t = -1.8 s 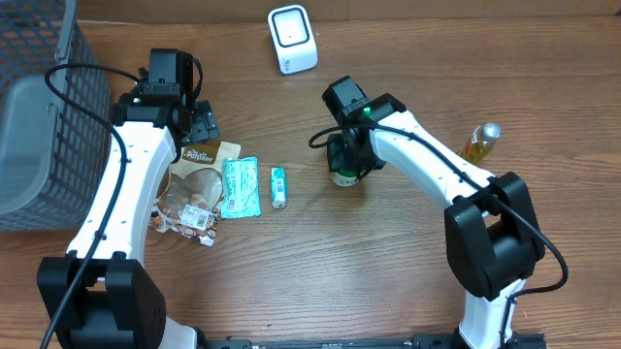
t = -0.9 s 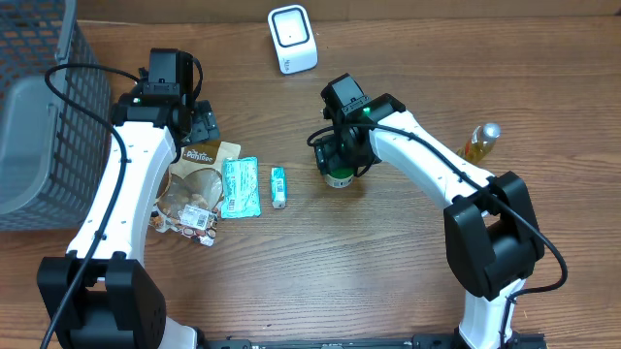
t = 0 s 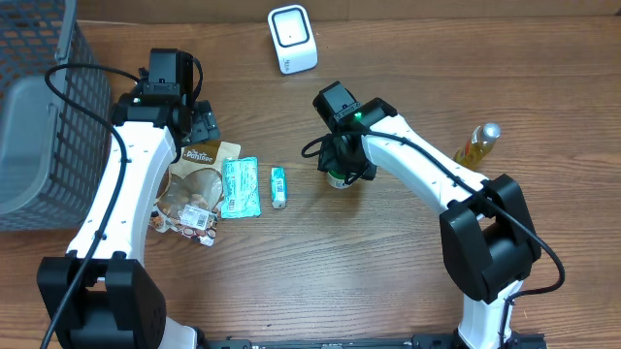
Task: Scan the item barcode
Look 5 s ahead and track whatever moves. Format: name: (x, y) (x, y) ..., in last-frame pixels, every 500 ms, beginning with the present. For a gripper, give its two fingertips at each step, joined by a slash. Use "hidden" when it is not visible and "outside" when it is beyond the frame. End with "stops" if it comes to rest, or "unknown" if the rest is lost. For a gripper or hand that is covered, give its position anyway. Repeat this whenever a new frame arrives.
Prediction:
robot's right gripper: (329, 167)/(356, 172) (326, 167)/(355, 166) (318, 164)/(357, 162) (317, 163)/(354, 162) (326, 168)/(354, 166) (333, 177)/(362, 175) (333, 177)/(366, 175) (329, 178)/(371, 175) (332, 173)/(367, 171) stops

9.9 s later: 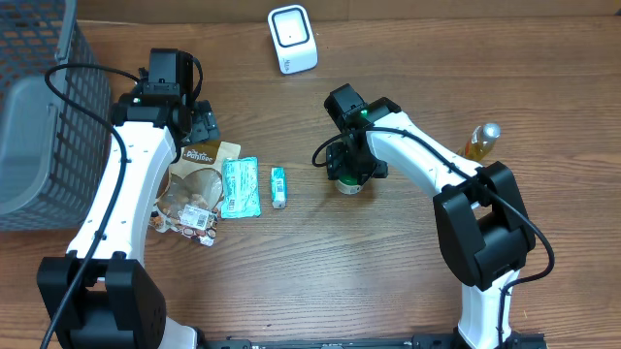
small jar with green lid: (349, 178) (351, 171) (351, 165) (339, 164) (327, 162) (324, 161) (349, 144) (346, 109) (317, 69) (298, 38) (295, 19)
robot's right gripper: (336, 175)/(367, 173) (345, 172)/(371, 172) (331, 159)/(353, 171) (317, 158)/(335, 180) (311, 152)/(327, 178) (309, 150)/(324, 178) (353, 132)/(376, 146) (349, 92)/(377, 95) (303, 49)/(329, 44) (285, 34)/(307, 28) (285, 10)/(309, 4)

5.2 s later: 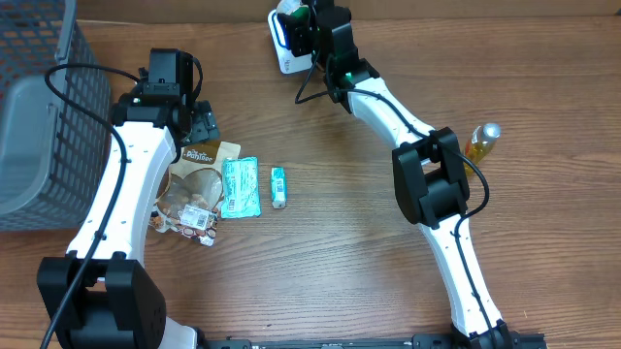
small jar with green lid: (294, 12) (296, 4) (296, 2) (295, 10) (314, 31) (388, 97) (408, 121) (416, 134) (417, 137) (417, 137) (425, 137)
robot's right gripper: (286, 18)/(309, 12) (284, 5)/outside (284, 6)/(307, 2) (284, 10)/(307, 6) (300, 22)/(325, 19) (380, 93)/(407, 94) (401, 128)/(426, 131) (397, 136)/(436, 139) (397, 93)/(442, 98) (377, 112)/(377, 112) (400, 132)/(401, 131)

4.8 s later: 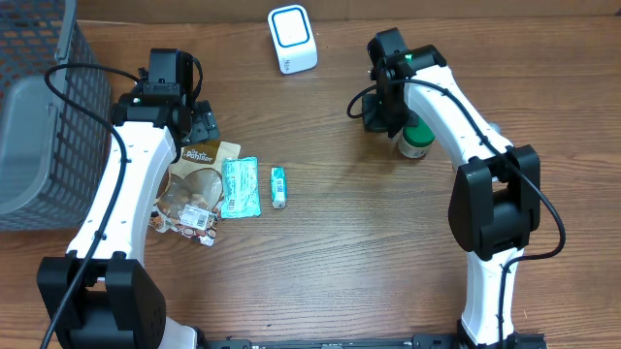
small jar with green lid: (417, 137) (437, 137) stops
small teal tissue pack: (278, 187) (278, 187) (278, 187) (278, 187) (278, 187) (278, 187) (278, 187) (279, 187) (286, 185) (313, 177) (321, 174)
robot's right gripper: (382, 129)/(382, 129) (421, 133)/(423, 133) (401, 135)/(403, 135) (337, 151)/(359, 152) (270, 185)/(302, 176) (257, 188)/(289, 178) (266, 191)/(287, 184) (268, 193)/(289, 187) (277, 195)/(287, 192) (315, 178)/(324, 176) (309, 179)/(331, 173)

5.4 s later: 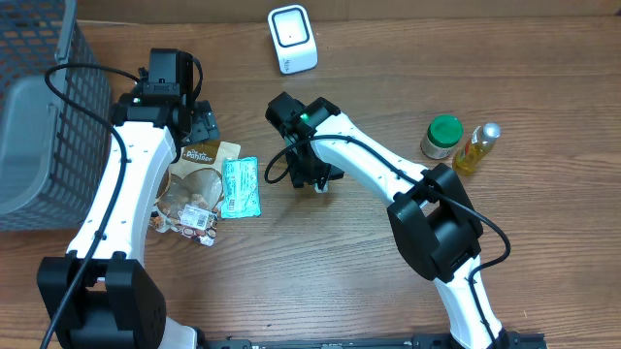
small teal tissue pack: (320, 174) (308, 174) (303, 174) (299, 175) (299, 175) (299, 175) (299, 175) (301, 177) stops
robot's right gripper: (305, 183)/(327, 177) (294, 187)/(318, 182) (295, 181)/(316, 176) (306, 174)/(312, 173) (307, 172)/(318, 170) (304, 175)/(316, 173) (301, 172)/(313, 170) (306, 176)/(311, 175) (308, 179)/(315, 178) stops

